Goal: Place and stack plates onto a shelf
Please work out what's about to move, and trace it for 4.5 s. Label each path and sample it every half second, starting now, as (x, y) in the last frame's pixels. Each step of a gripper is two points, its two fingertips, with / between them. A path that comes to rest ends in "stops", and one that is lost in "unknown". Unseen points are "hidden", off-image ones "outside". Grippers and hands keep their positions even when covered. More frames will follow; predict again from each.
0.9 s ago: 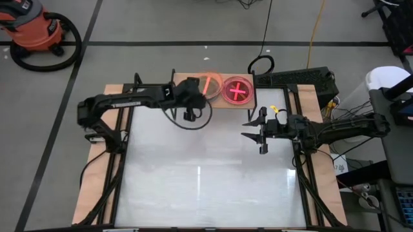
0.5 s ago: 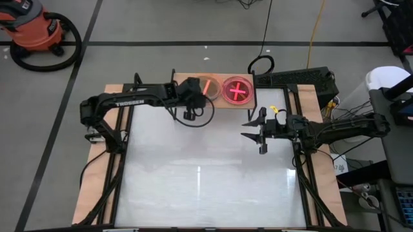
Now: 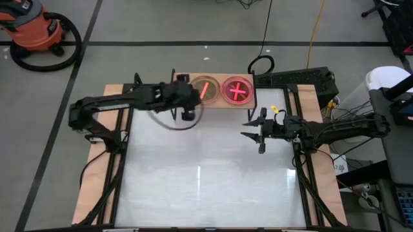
robot's left gripper: (198, 90)/(199, 97) (171, 100)/(171, 101) (160, 116)/(160, 117) (159, 126)/(159, 126) (164, 134)/(164, 134) stops
robot's right gripper: (240, 132)/(241, 124) (258, 133)/(257, 126) (266, 130)/(266, 129) (265, 138)/(265, 138) (258, 140)/(258, 140) stops

